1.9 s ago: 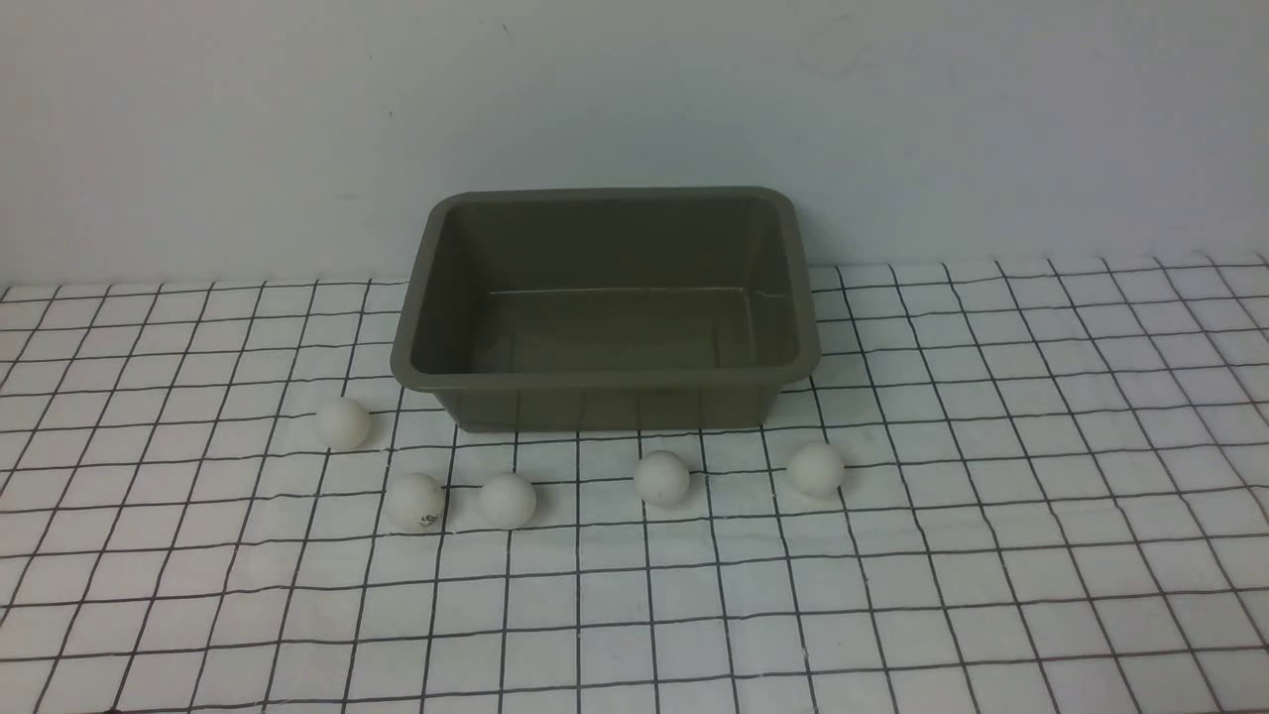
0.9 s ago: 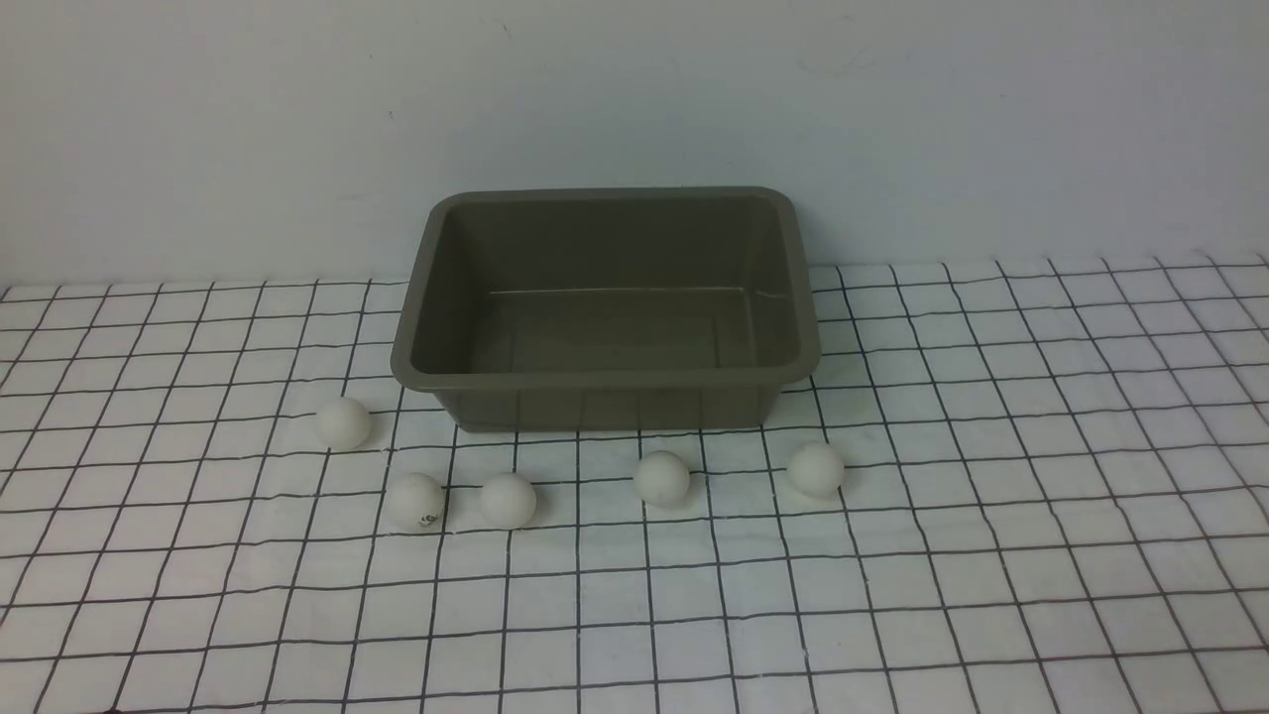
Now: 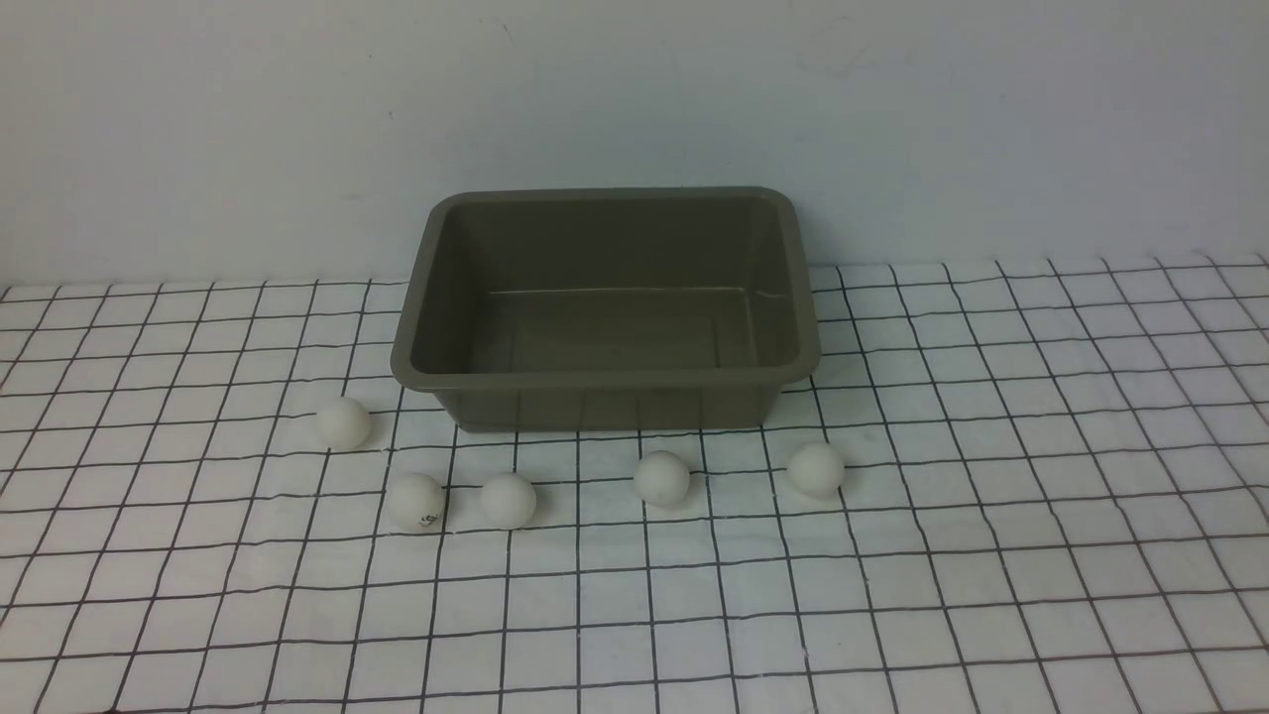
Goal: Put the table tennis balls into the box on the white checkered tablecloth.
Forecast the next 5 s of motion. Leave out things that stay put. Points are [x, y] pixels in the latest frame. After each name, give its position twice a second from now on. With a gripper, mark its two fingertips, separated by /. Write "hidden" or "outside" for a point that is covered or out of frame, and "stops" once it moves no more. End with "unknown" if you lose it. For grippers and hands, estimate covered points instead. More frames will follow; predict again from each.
white table tennis ball: [815, 470] [815, 470] [815, 470] [815, 470] [815, 470] [815, 470] [798, 480] [769, 498] [744, 512] [736, 512] [733, 510]
robot's left gripper: outside outside/[93, 659] outside/[88, 594] [68, 556]/[174, 605] [27, 481]/[143, 535] [128, 498]/[221, 530] [141, 522]/[229, 554] stops
robot's right gripper: outside outside outside [1080, 607]/[1134, 568] [993, 444]/[1039, 416] [847, 445]/[888, 417] [794, 483]/[832, 458] [796, 484]/[834, 457] [764, 505]/[801, 477] [726, 448]/[766, 419] [738, 473]/[776, 440]

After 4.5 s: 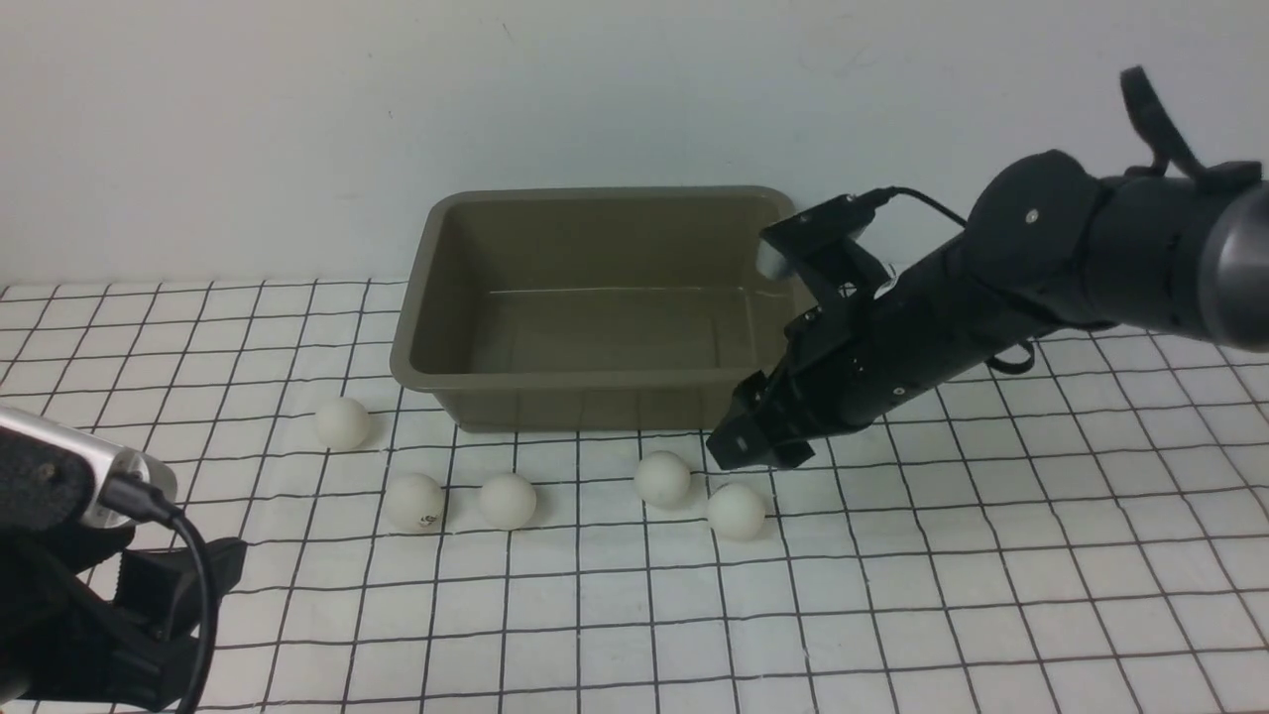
white table tennis ball: [736, 512] [733, 510] hidden hidden hidden hidden [718, 500] hidden hidden hidden [631, 387]
robot's right gripper: [726, 448]/[766, 419] [738, 473]/[776, 440] [718, 519]/[760, 477] [707, 523]/[751, 485] [710, 517]/[742, 490] [702, 525]/[733, 500] [716, 477]/[745, 448] [691, 284]/[723, 257] [684, 283]/[732, 235] [828, 219]/[892, 166] [918, 430]/[994, 384]

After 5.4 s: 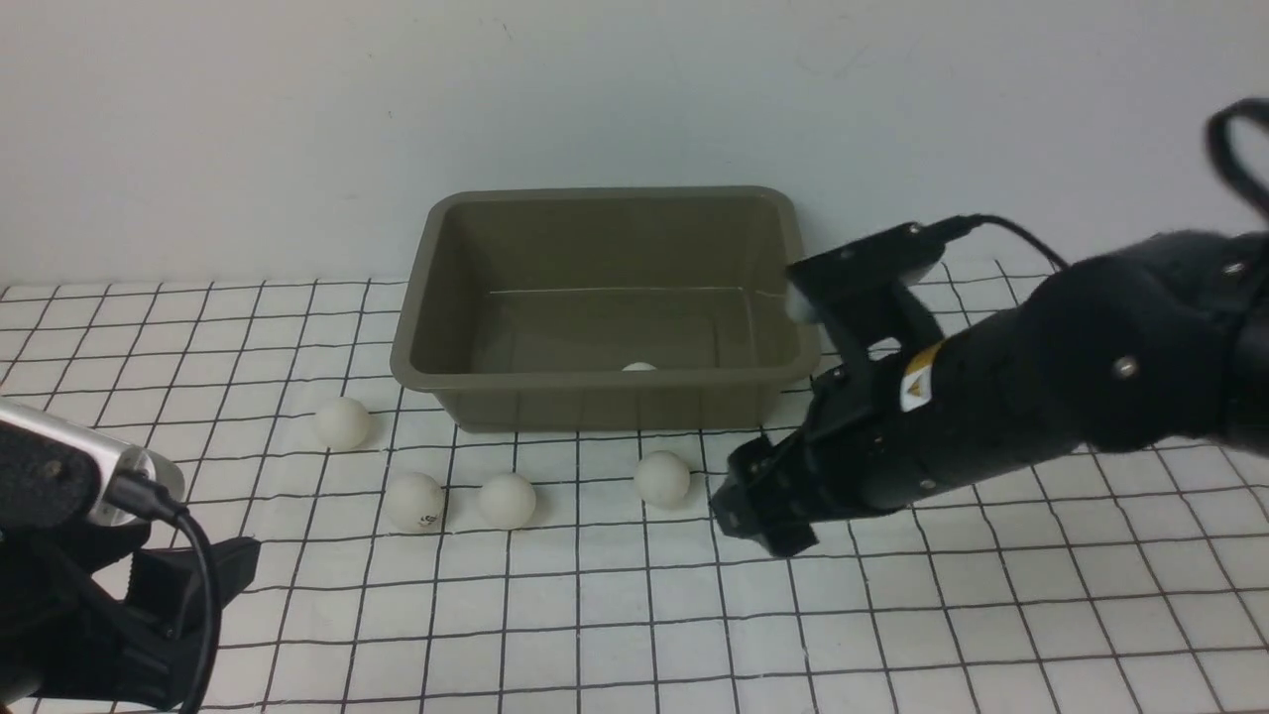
white table tennis ball: [638, 385] [654, 385] [668, 385] [666, 385] [666, 385] hidden hidden [666, 385] [666, 385] [660, 385] [650, 385]
white table tennis ball: [662, 478] hidden hidden hidden hidden hidden hidden [660, 411] [734, 244] hidden hidden
robot's left gripper: [158, 522]/[244, 555] [158, 520]/[243, 556] [158, 520]/[243, 556] [158, 520]/[243, 556] [158, 520]/[243, 556] [157, 519]/[243, 555] [157, 519]/[243, 555] [157, 518]/[243, 555] [166, 516]/[251, 549] [169, 515]/[253, 548] [231, 463]/[308, 505]
robot's right gripper: [703, 500]/[776, 457] [647, 474]/[715, 436] [645, 489]/[714, 453] [612, 499]/[679, 464] [610, 494]/[670, 463] [594, 487]/[652, 458] [615, 509]/[654, 486] [658, 430]/[697, 396] [719, 273]/[761, 247] [719, 252]/[773, 220] [925, 44]/outside

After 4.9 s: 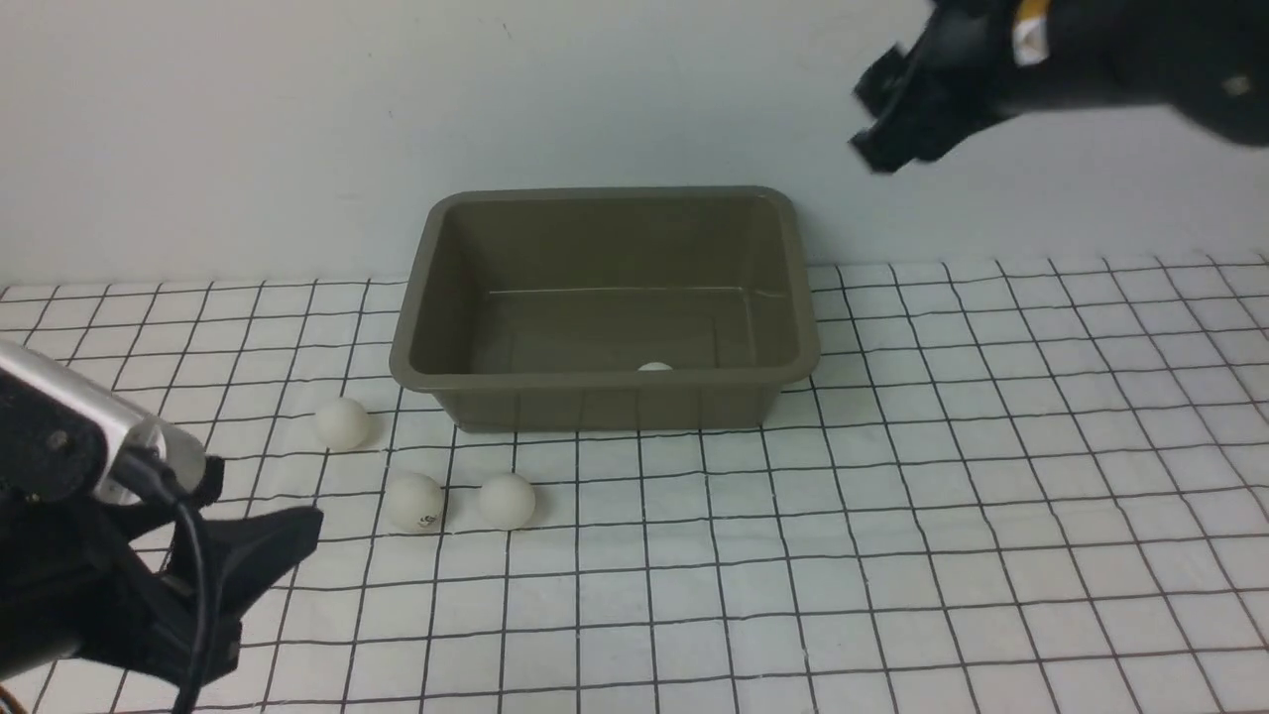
white table tennis ball: [654, 385] [632, 385] [627, 385] stops
robot's left gripper: [224, 501]/[300, 544] [307, 408]/[370, 439] [414, 444]/[461, 476] [481, 481]/[541, 494] [489, 483]/[547, 492] [495, 494]/[539, 502] [526, 390]/[569, 406] [544, 297]/[585, 325] [478, 288]/[535, 314] [317, 379]/[378, 404] [383, 449]/[438, 468]
robot's right gripper: [845, 124]/[903, 69] [1078, 140]/[1162, 84] [1025, 236]/[1090, 174] stops

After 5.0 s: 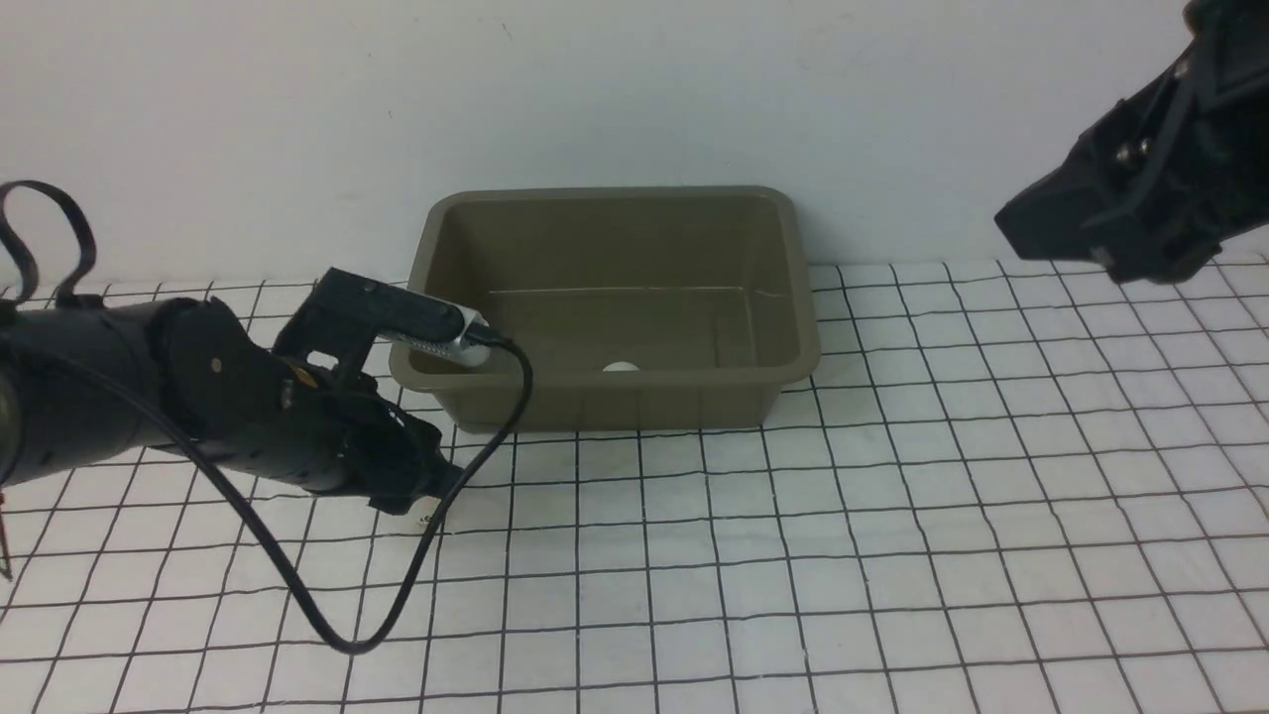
white table tennis ball with logo: [414, 502] hidden [520, 349] hidden [569, 294] [581, 294] stops
white table tennis ball: hidden hidden [343, 422] [343, 422] [343, 422] [343, 422] [343, 422] [399, 334] [488, 246] [499, 302] [489, 315]
robot's left gripper: [383, 449]/[438, 468] [404, 498]/[447, 512] [500, 297]/[546, 323] [522, 282]/[571, 312] [299, 230]/[371, 258] [290, 338]/[339, 372] [309, 412]/[354, 441] [324, 288]/[356, 306] [489, 242]/[520, 268] [415, 175]/[464, 209] [429, 158]/[477, 187]
robot's right gripper: [1023, 227]/[1088, 164] [1018, 229]/[1083, 167] [1017, 228]/[1082, 166] [1020, 235]/[1084, 173] [1021, 241]/[1085, 179] [1012, 244]/[1076, 183] [1007, 248]/[1069, 188] [999, 251]/[1060, 190] [1001, 250]/[1062, 189] [1231, 39]/outside outside

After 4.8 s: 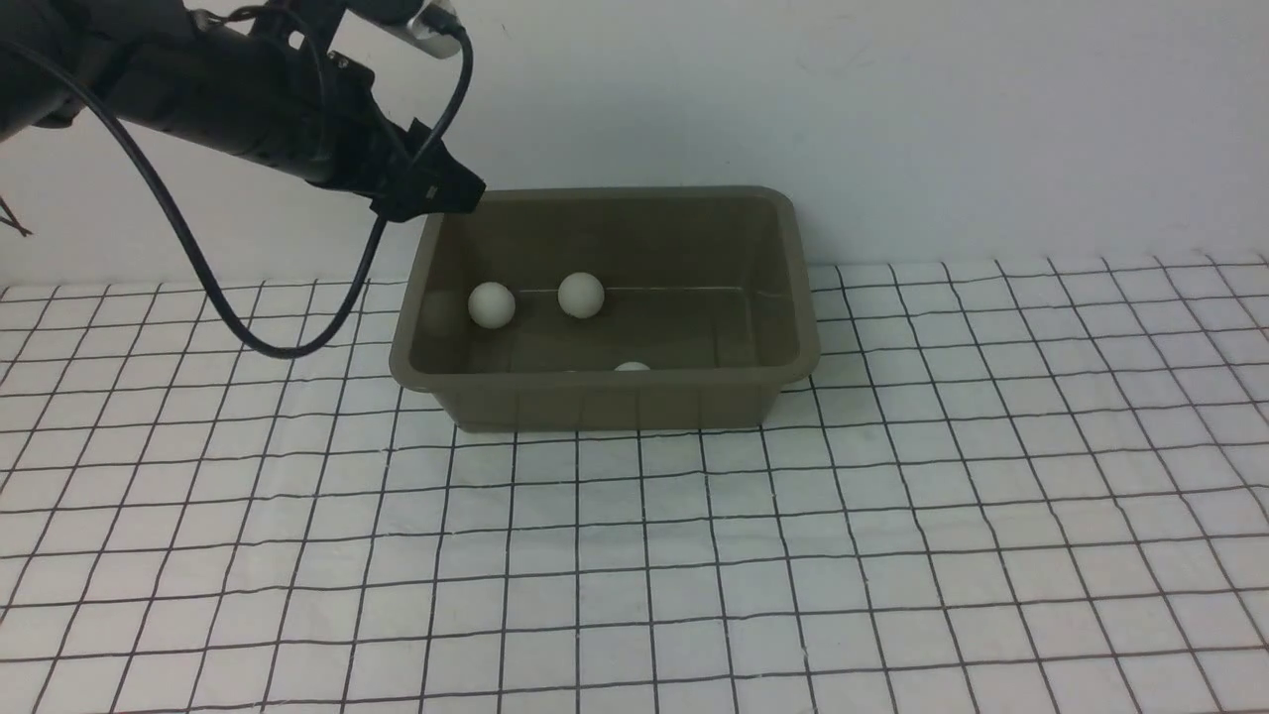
white table tennis ball: [632, 385] [647, 385] [661, 385] stops
white table tennis ball: [490, 303] [488, 333] [486, 363] hidden hidden hidden hidden hidden hidden hidden hidden
robot's left gripper: [424, 162]/[472, 192] [432, 165]/[480, 193] [438, 161]/[485, 188] [460, 147]/[506, 175] [475, 124]/[521, 149] outside outside/[528, 14] outside/[104, 44] outside outside outside
robot's right gripper: outside [1253, 473]/outside [1200, 532]/[1256, 498] outside outside stops

